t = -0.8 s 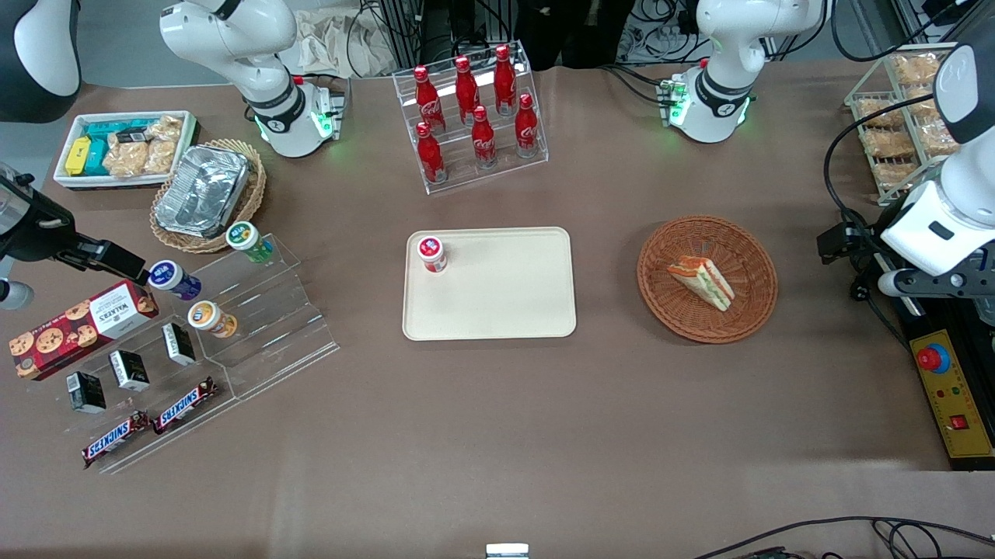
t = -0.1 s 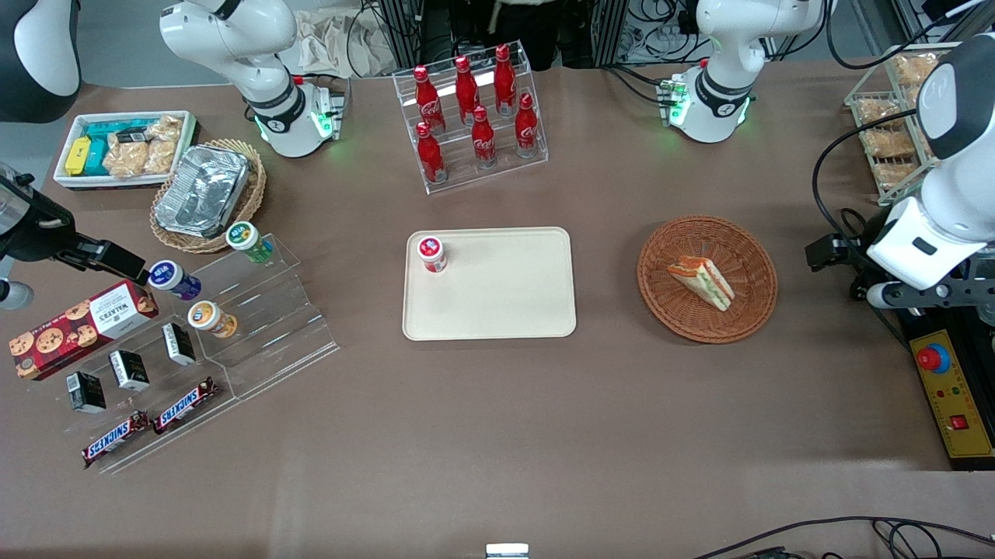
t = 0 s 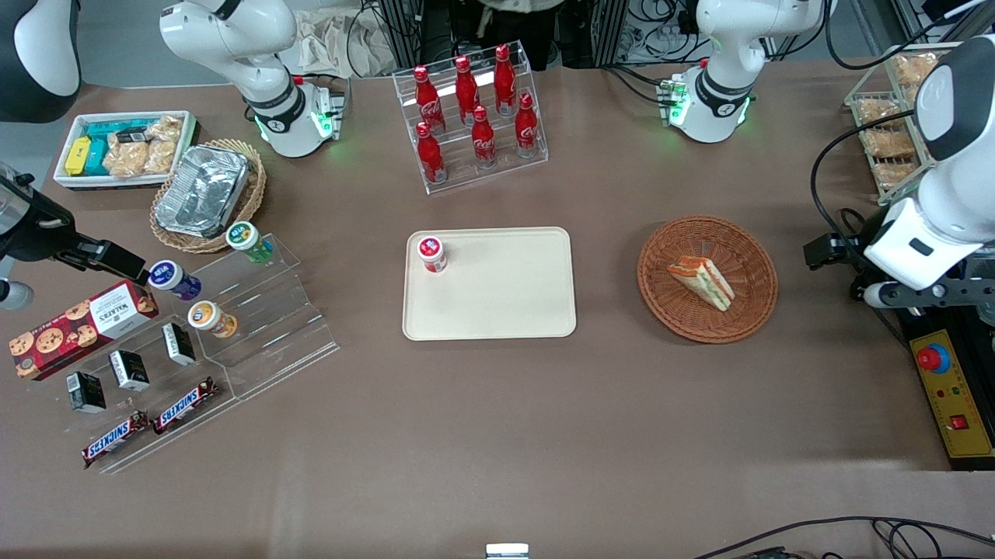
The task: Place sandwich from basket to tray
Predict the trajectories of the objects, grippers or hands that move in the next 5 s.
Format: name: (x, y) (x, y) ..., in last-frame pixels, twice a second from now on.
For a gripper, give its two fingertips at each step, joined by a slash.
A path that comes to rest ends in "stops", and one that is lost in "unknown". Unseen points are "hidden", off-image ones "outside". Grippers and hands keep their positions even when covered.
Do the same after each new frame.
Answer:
wrapped triangular sandwich: (703, 281) (703, 281) (703, 281) (703, 281) (703, 281) (703, 281) (703, 281) (721, 276) (763, 268) (782, 263) (766, 261)
gripper: (812, 265)/(875, 262) (779, 264)/(835, 261) (749, 257)/(796, 247) (722, 274)/(758, 251) (700, 285)/(728, 256) (694, 287)/(720, 259) (695, 280)/(708, 264) (715, 272)/(723, 264) (760, 256)/(768, 252) (788, 249)/(797, 246) (763, 245)/(773, 243)

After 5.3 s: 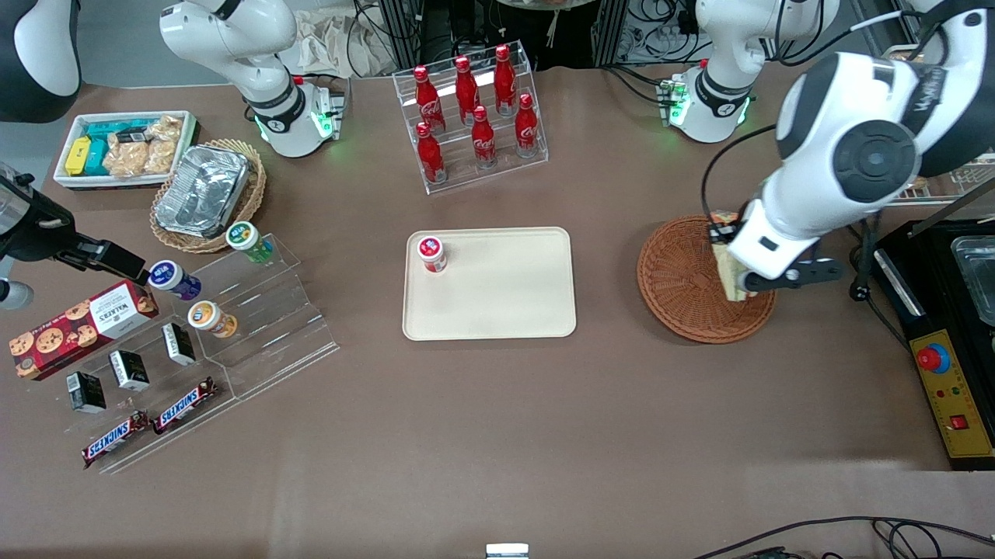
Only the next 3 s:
wrapped triangular sandwich: (732, 259) (657, 273) (595, 286) (561, 289) stops
gripper: (728, 241)/(738, 239) (650, 247)/(659, 247) (581, 266)/(589, 267) (561, 271)/(568, 272) (554, 274)/(561, 274) (547, 278)/(581, 279) (618, 274)/(670, 273)

